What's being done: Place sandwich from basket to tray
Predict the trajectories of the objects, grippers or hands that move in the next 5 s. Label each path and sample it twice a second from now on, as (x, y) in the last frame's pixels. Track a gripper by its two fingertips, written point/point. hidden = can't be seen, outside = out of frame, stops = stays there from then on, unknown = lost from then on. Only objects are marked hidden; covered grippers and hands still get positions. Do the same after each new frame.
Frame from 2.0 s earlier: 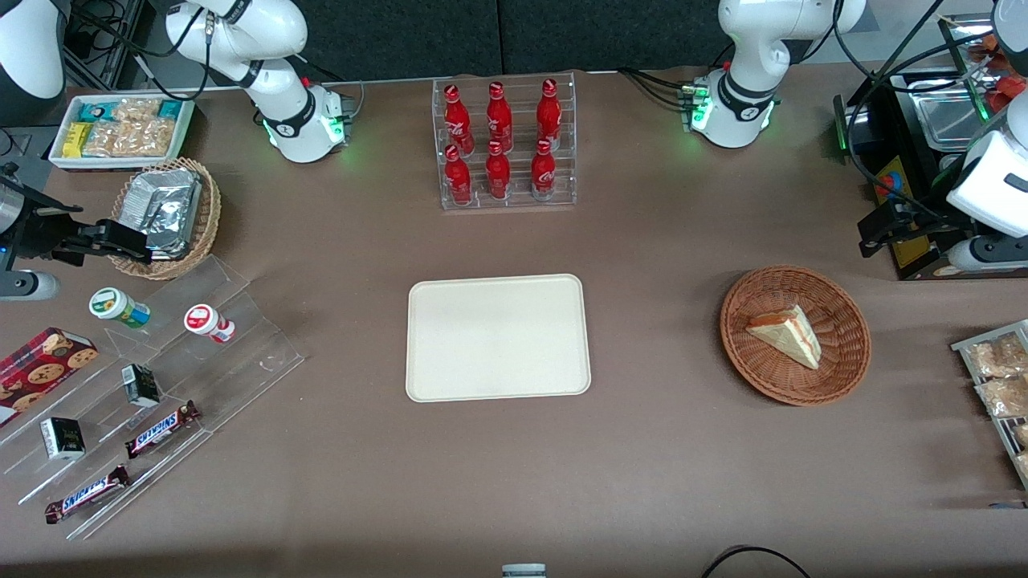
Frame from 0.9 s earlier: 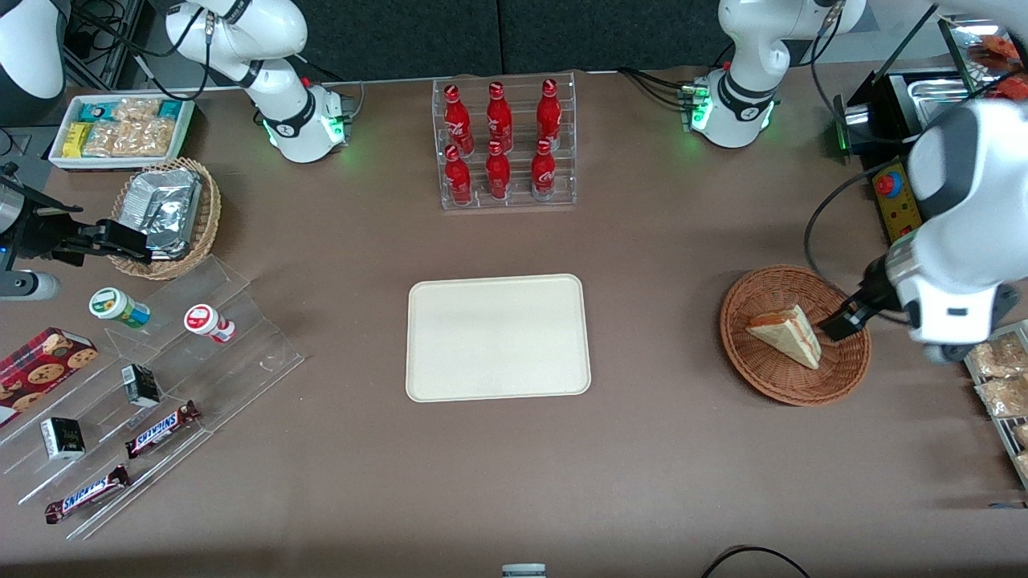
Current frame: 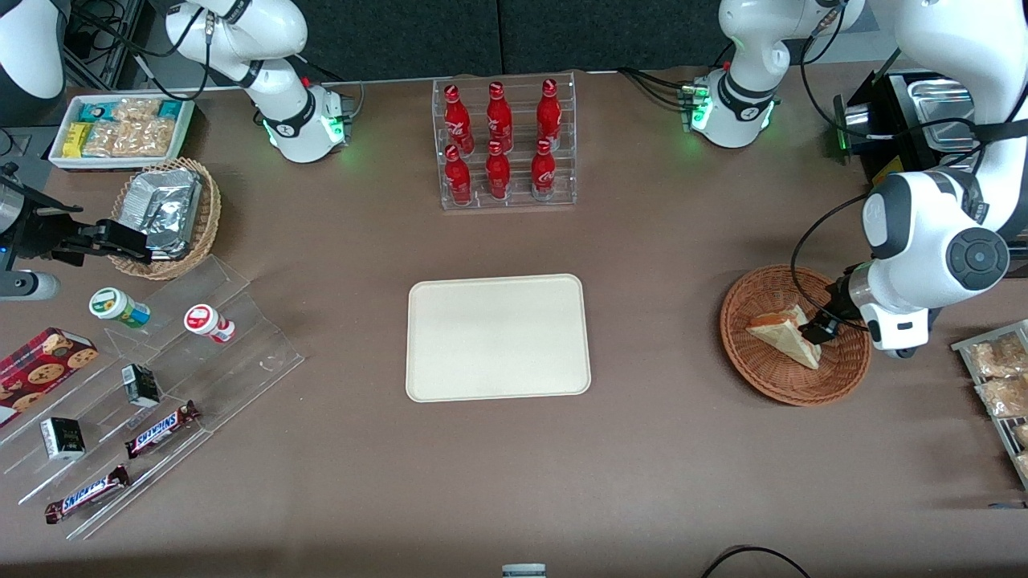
triangular sandwich: (787, 334) (787, 334) (787, 334) (776, 334) (718, 334) (660, 334) (594, 335) (527, 337) (513, 337) (503, 336) (501, 336)
gripper: (804, 329)/(828, 292) (788, 335)/(809, 298) (774, 340)/(793, 305) (776, 336)/(785, 320) (772, 332)/(777, 324) (676, 320)/(684, 314) (577, 304)/(585, 301) (516, 314)/(525, 313) (506, 321)/(514, 321) (487, 326)/(515, 325) (541, 325)/(590, 316)

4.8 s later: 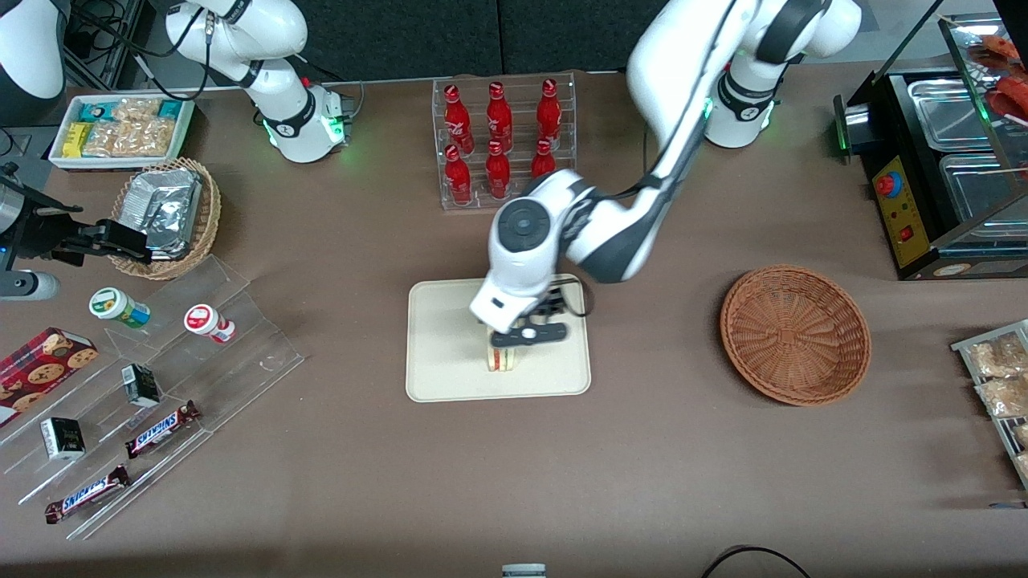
gripper: (498, 325)/(544, 319) (605, 314)/(656, 306) (715, 291)/(767, 289) (808, 252)/(864, 249) (835, 233)/(896, 231) (864, 225)/(926, 224) (870, 211)/(934, 210) (873, 213)/(941, 214) (875, 218)/(944, 218) (881, 220)/(950, 220) (884, 226)/(953, 225)

